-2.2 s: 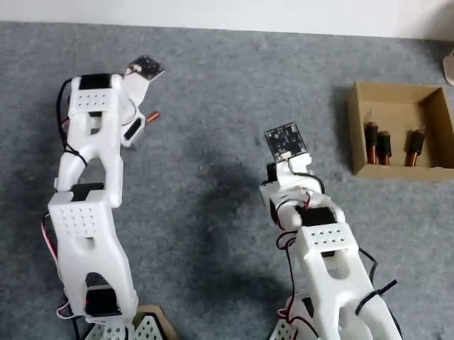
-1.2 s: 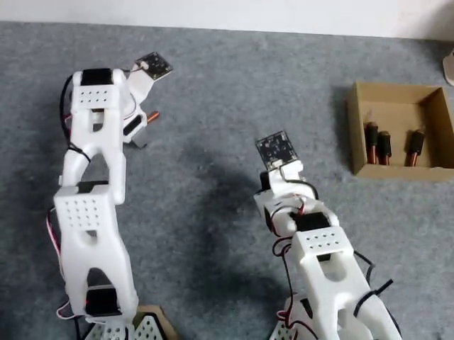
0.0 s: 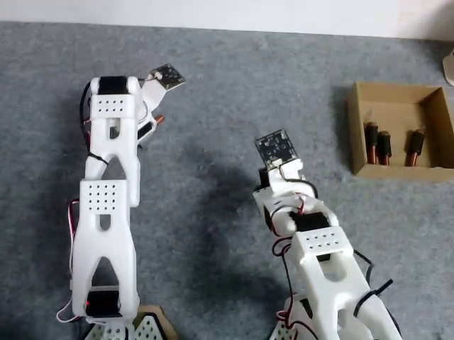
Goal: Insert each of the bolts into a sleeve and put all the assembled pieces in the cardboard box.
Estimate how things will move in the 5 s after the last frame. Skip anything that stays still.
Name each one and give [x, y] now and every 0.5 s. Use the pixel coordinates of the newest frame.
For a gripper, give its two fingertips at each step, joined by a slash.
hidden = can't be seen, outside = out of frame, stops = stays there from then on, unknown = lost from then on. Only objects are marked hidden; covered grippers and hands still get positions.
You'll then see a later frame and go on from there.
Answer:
copper bolt: [145, 127] hidden [111, 134] [113, 127] [118, 129] stops
left gripper: [131, 128]/[140, 147] [125, 132]/[136, 142] [115, 141]/[124, 136] [116, 134]/[123, 124] [120, 135]/[129, 120] [116, 132]/[163, 87] [104, 125]/[163, 115] [92, 119]/[153, 120] [90, 116]/[126, 128] [91, 115]/[110, 143] [103, 114]/[121, 154]

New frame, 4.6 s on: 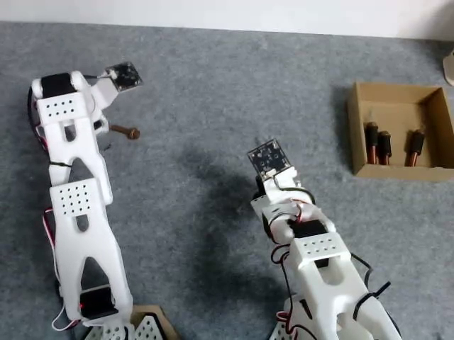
copper bolt: [118, 129] [118, 129] [118, 129] [118, 129] [118, 129] [118, 129] [118, 129] hidden [98, 115] hidden [108, 146]
black sleeve: [263, 186] [263, 186] [263, 186] [263, 186] [263, 186] [263, 186] [263, 186] [263, 186] [264, 186] [266, 187] [270, 193]
left gripper: [92, 115]/[109, 147] [106, 113]/[124, 156] [105, 119]/[122, 161] [107, 116]/[123, 152] [113, 116]/[128, 150] [118, 123]/[132, 155] [119, 124]/[129, 147] [115, 120]/[118, 127] [102, 105]/[109, 110] [98, 110]/[107, 111] [102, 132]/[112, 132]
right gripper: [258, 191]/[270, 186] [258, 191]/[270, 186] [258, 191]/[270, 186] [258, 191]/[270, 186] [258, 191]/[270, 186] [258, 191]/[270, 186] [258, 191]/[270, 186] [258, 191]/[270, 186] [258, 191]/[271, 186] [260, 191]/[273, 188] [264, 198]/[277, 195]

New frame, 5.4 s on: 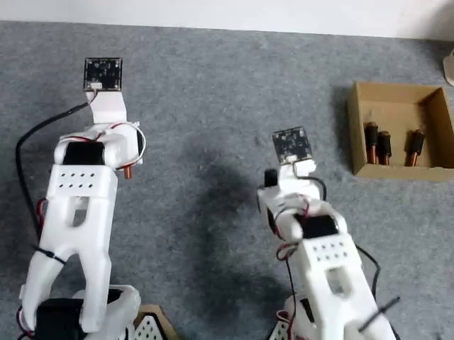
copper bolt: [126, 156] hidden [141, 162] [152, 157] [163, 153] [174, 148] [177, 147] [189, 146] [188, 144] [191, 146] [195, 148]
black sleeve: [272, 181] [260, 183] [256, 183] [254, 186] [251, 188] [249, 190] [231, 170] [221, 178] [216, 184] [215, 187] [214, 189]
left gripper: [120, 143]/[129, 143] [131, 145]/[140, 145] [133, 147]/[143, 147] [143, 142]/[154, 142] [153, 137]/[165, 137] [164, 132]/[176, 132] [163, 134]/[175, 130] [178, 132]/[190, 128] [175, 128]/[188, 125] [179, 131]/[192, 128] [182, 134]/[196, 131]
right gripper: [265, 186]/[278, 183] [253, 188]/[267, 183] [248, 189]/[262, 183] [246, 191]/[260, 185] [244, 194]/[258, 187] [241, 196]/[255, 189] [222, 174]/[237, 165] [213, 183]/[227, 173] [209, 189]/[222, 178] [208, 191]/[221, 181] [207, 194]/[220, 183]

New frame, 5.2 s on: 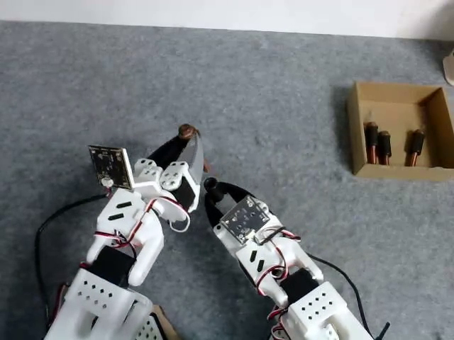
copper bolt: [196, 149] [196, 152] [196, 155] [196, 159] [200, 163] [202, 168] [212, 183] [223, 191] [231, 190] [240, 190] hidden
black sleeve: [214, 190] [214, 190] [214, 190] [214, 191] [214, 191] [214, 191] [215, 191] [221, 191] [229, 188] [237, 186] [262, 176]
left gripper: [184, 135]/[197, 132] [183, 139]/[197, 135] [183, 142]/[197, 138] [182, 145]/[196, 141] [186, 149]/[200, 145] [189, 154]/[203, 150] [198, 169]/[212, 166] [199, 178]/[210, 176] [190, 178]/[199, 178] [182, 179]/[188, 179] [177, 178]/[181, 178]
right gripper: [207, 195]/[220, 183] [207, 195]/[220, 183] [207, 195]/[220, 183] [207, 195]/[220, 183] [207, 195]/[220, 183] [207, 195]/[220, 183] [208, 196]/[222, 186] [214, 196]/[228, 186] [222, 195]/[236, 185] [231, 193]/[245, 184] [256, 183]/[270, 175]

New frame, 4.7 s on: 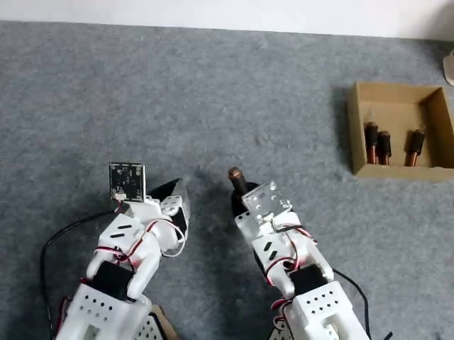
black sleeve: [240, 185] [276, 169] [312, 154] [350, 136] [385, 120] [399, 124] hidden hidden hidden hidden hidden
left gripper: [179, 179]/[183, 179] [176, 176]/[180, 176] [174, 174]/[178, 174] [172, 171]/[176, 171] [172, 171]/[176, 171] [172, 171]/[176, 171] [172, 171]/[176, 171] [172, 171]/[176, 171] [172, 171]/[176, 171] [170, 170]/[173, 170] [139, 179]/[142, 179]
right gripper: [234, 193]/[248, 183] [271, 176]/[284, 170] [307, 159]/[320, 156] [345, 140]/[358, 139] [380, 123]/[392, 125] [393, 126]/[405, 128] [390, 128]/[408, 129] [394, 122]/[426, 118] [381, 110]/[419, 105] [361, 116]/[399, 112] [340, 152]/[379, 144]

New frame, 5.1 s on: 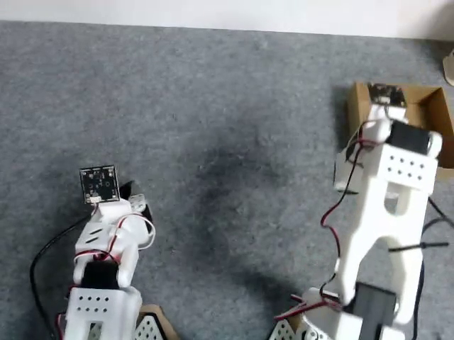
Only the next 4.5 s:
left gripper: [131, 181]/[135, 181] [125, 194]/[129, 194] [118, 207]/[123, 207] [111, 219]/[116, 219] stops
right gripper: [336, 160]/[375, 152] [326, 187]/[362, 179] [316, 214]/[349, 207] [310, 229]/[339, 226] [313, 230]/[329, 230] [314, 230]/[325, 230] stops

